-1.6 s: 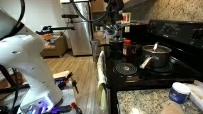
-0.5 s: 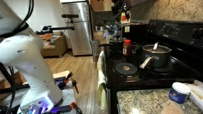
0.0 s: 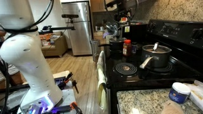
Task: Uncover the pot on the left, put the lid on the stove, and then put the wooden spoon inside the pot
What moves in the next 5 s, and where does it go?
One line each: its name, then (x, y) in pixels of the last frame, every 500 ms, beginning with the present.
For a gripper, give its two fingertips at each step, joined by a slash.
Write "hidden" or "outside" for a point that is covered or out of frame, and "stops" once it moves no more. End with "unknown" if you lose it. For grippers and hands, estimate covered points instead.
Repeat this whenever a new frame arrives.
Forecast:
gripper: (129, 25)/(120, 27) (129, 25)/(119, 27) (129, 26)/(119, 28) (123, 31)/(115, 32) (123, 34)/(115, 34) (123, 33)/(115, 34) (122, 36)/(115, 37) (122, 38)/(116, 38) (120, 39)/(117, 39) (121, 38)/(116, 38) (122, 37)/(115, 37)

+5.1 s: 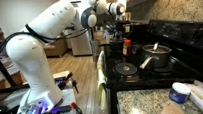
glass pot lid with black knob: (118, 40) (118, 40) (118, 39) (118, 39) (120, 34) (122, 28) (127, 25) (129, 26) (131, 27) (131, 30) (130, 30)
gripper: (122, 37)/(115, 37) (121, 37)/(114, 37) (120, 37)/(116, 37) (120, 37)/(116, 37) (121, 33)/(116, 33) (124, 25)/(119, 26) (130, 19)/(124, 20) (130, 21)/(124, 22) (134, 21)/(128, 22) (133, 26)/(128, 27) (132, 27)/(127, 27)

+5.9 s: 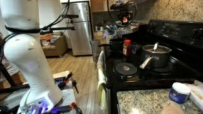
glass pot lid with black knob: (128, 30) (132, 38) (132, 41) (123, 47) (124, 52) (124, 57) (122, 62) (122, 63) stops
gripper: (128, 25)/(123, 25) (133, 34)/(128, 32) (130, 37)/(126, 35) (123, 39)/(120, 37) (123, 50)/(120, 47) (127, 51)/(124, 47) (122, 59)/(120, 56) (123, 59)/(121, 54) (126, 58)/(123, 52) (117, 52)/(117, 46) (114, 52)/(116, 45)

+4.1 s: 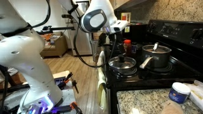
gripper: (125, 57)/(123, 50) (115, 52)/(116, 45) (114, 52)/(116, 45) (136, 25)/(136, 20) (152, 24)/(148, 20) (158, 25)/(154, 22) (150, 50)/(144, 40) (142, 85)/(133, 69) (144, 108)/(135, 90) outside/(144, 100) outside/(144, 103)

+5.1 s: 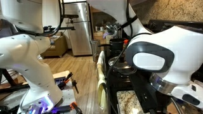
wooden spoon: (170, 110) (170, 110) (170, 110) (170, 110) (170, 110) hidden hidden hidden hidden (142, 89) (138, 83)
gripper: outside/(145, 104) outside/(145, 105) outside/(147, 109) outside outside/(147, 111) outside/(146, 110) outside outside outside (144, 105)/(141, 99) (133, 83)/(130, 79)

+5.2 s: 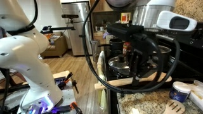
wooden spoon: (136, 81) (140, 51) (131, 29) (131, 28) (132, 25) (135, 17) (134, 26) (131, 31) (131, 32) (128, 35) (125, 38)
gripper: (134, 84)/(131, 80) (144, 49)/(139, 50) (134, 29)/(130, 31) (134, 27)/(130, 29) (134, 26)/(131, 27) (136, 15)/(133, 16) (134, 27)/(132, 28) (130, 32)/(128, 32) (130, 33)/(128, 33) (125, 37)/(124, 37) (125, 39)/(124, 39)

